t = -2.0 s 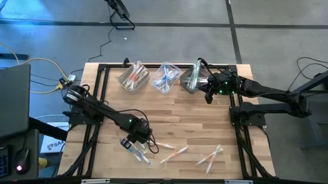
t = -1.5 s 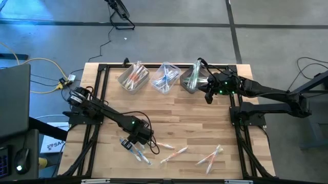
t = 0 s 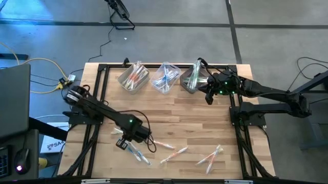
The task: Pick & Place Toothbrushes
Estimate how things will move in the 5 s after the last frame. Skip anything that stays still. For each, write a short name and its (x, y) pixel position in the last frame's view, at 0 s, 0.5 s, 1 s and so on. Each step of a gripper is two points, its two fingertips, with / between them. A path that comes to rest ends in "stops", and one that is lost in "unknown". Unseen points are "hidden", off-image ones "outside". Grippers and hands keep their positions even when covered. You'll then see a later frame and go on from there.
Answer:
wrapped green toothbrush: (129, 135) (140, 109) (152, 83) (160, 71) (165, 70) (170, 69) (175, 72) (180, 74) (182, 74) (184, 73) (185, 73)
robot's left gripper: (130, 138)/(130, 138) (140, 119)/(140, 120) (157, 93)/(157, 94) (164, 70)/(164, 70) (167, 60)/(167, 60) (171, 66)/(171, 66) (176, 72)/(176, 72) (179, 75)/(179, 75) (179, 74)/(179, 74) (179, 69)/(180, 74) (179, 68)/(180, 75)
robot's right gripper: (198, 89)/(198, 89) (198, 92)/(198, 91) (198, 94)/(198, 94) (194, 82)/(194, 82) (186, 68)/(186, 68) (178, 69)/(181, 65) (177, 73)/(179, 68) (177, 71)/(178, 69) (178, 69)/(178, 69) stops

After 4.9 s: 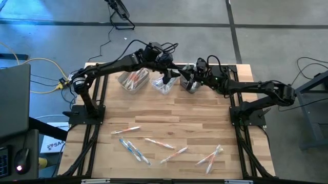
wrapped green toothbrush: (184, 73) (188, 73) (192, 73) stops
robot's left gripper: (179, 68)/(180, 75) (173, 63)/(175, 70) (167, 64)/(168, 71) (160, 66)/(162, 74) (158, 66)/(160, 73) (158, 66)/(160, 73) (158, 66)/(160, 73) (158, 65)/(160, 72) (157, 65)/(159, 72) (149, 67)/(151, 74) (144, 66)/(147, 73)
robot's right gripper: (178, 69)/(178, 69) (185, 65)/(185, 65) (193, 63)/(193, 62) (191, 66)/(192, 66) (190, 69)/(191, 69) (191, 67)/(195, 66) (190, 66)/(191, 65) (187, 69)/(187, 69) stops

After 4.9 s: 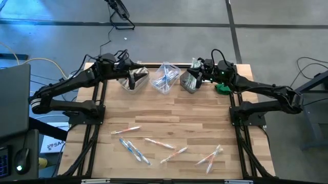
robot's left gripper: (144, 66)/(147, 74) (144, 66)/(147, 74) (144, 68)/(147, 75) (148, 86)/(148, 92) (140, 110)/(141, 116) (132, 118)/(134, 126) (129, 123)/(130, 131) (131, 124)/(132, 131) (128, 126)/(129, 133) (128, 126)/(129, 133) (128, 125)/(128, 127)
robot's right gripper: (187, 70)/(187, 70) (187, 70)/(187, 70) (187, 70)/(187, 70) (186, 73)/(186, 73) (186, 74)/(186, 74) (186, 75)/(186, 75) stops

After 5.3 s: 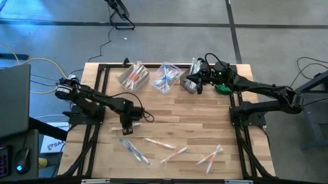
wrapped orange toothbrush: (126, 126) (128, 118) (130, 101) (132, 73) (133, 65) (133, 70) (133, 73) stops
robot's left gripper: (128, 125)/(128, 125) (129, 119)/(129, 119) (131, 105)/(131, 105) (136, 69)/(136, 70) (132, 64)/(132, 64) (132, 66)/(132, 66) (130, 70)/(130, 70) (129, 69)/(131, 70) (128, 68)/(132, 70) (131, 65)/(135, 68) (139, 70)/(139, 71)

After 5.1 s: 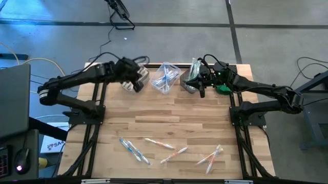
robot's left gripper: (141, 74)/(141, 75) (144, 91)/(144, 91) (141, 107)/(141, 107) (139, 122)/(139, 122) (137, 131)/(137, 131) (144, 134)/(144, 134) (141, 143)/(141, 143) (139, 145)/(138, 146) (142, 146)/(139, 150) (142, 149)/(139, 153) (142, 150)/(139, 155)

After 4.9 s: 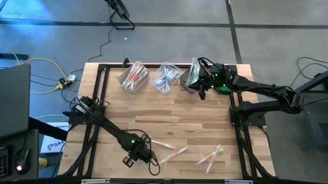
wrapped blue toothbrush: hidden hidden hidden hidden (138, 151) (140, 138) (146, 110) (155, 77) (160, 68) (162, 69) (163, 70)
robot's left gripper: (142, 151)/(138, 155) (141, 151)/(139, 154) (141, 152)/(139, 154) (140, 152)/(140, 153) (139, 151)/(139, 151) (141, 137)/(140, 137) (147, 112)/(147, 112) (160, 85)/(160, 85) (163, 68)/(163, 68) (166, 69)/(166, 69) (166, 68)/(167, 68)

